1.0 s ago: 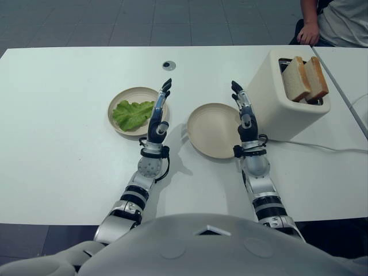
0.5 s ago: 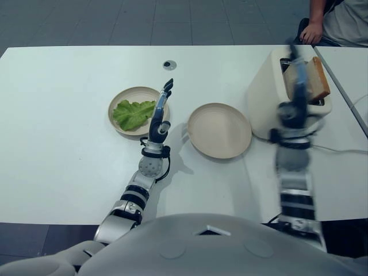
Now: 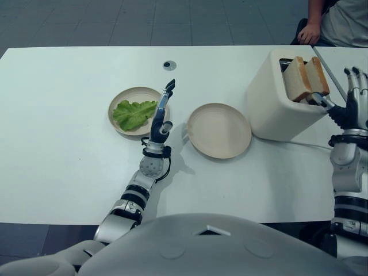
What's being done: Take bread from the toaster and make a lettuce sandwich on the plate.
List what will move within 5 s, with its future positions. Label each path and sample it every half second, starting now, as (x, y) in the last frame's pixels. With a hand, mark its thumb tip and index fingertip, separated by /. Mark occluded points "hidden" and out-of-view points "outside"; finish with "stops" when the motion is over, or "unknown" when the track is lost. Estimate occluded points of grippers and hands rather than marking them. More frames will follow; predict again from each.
slice of bread: (314, 81) (306, 75) (217, 119) (204, 136) (204, 136) (205, 136) (205, 136) (206, 136) (207, 135) (209, 135) (210, 133)
slice of bread: (296, 80) (301, 80) (301, 79) (301, 79) (301, 79) (301, 79) (295, 82) (263, 97) (231, 112) (206, 124) (208, 123)
green lettuce leaf: (133, 114) (133, 114) (134, 114) (139, 114) (163, 121) (186, 128) (206, 133) (208, 133) (211, 133) (213, 133) (214, 131)
beige plate: (219, 131) (219, 131) (216, 132) (205, 138) (204, 138) (204, 137) (203, 136) (205, 135) (207, 133) (209, 131) (211, 129)
left robot hand: (168, 124)/(174, 80) (166, 125)/(171, 79) (157, 123)/(156, 79) (150, 120)/(133, 89) (170, 129)/(159, 97) (190, 139)/(184, 106) (206, 148)/(205, 114) (206, 156)/(208, 121) (206, 164)/(212, 128) (206, 168)/(214, 135) (205, 158)/(209, 141)
right robot hand: (313, 95)/(346, 69) (315, 78)/(329, 69) (233, 109)/(238, 99) (223, 128)/(227, 114) (252, 113)/(268, 88) (281, 97)/(309, 63) (298, 86)/(334, 47) (269, 97)/(294, 69) (239, 108)/(255, 91) (217, 120)/(224, 111) (227, 131)/(228, 122)

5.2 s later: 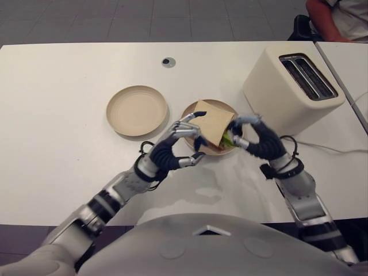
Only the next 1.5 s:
slice of bread: (211, 132) (209, 119) (205, 99) (205, 99)
slice of bread: (209, 122) (207, 111) (203, 94) (203, 94)
green lettuce leaf: (214, 131) (212, 118) (209, 99) (209, 99)
beige plate: (212, 128) (210, 116) (206, 98) (206, 98)
left robot hand: (204, 154)/(207, 144) (194, 162)/(198, 155) (173, 133)/(187, 110) (152, 144)/(185, 101)
right robot hand: (231, 136)/(229, 126) (214, 169)/(210, 161) (221, 134)/(211, 113) (246, 128)/(224, 89)

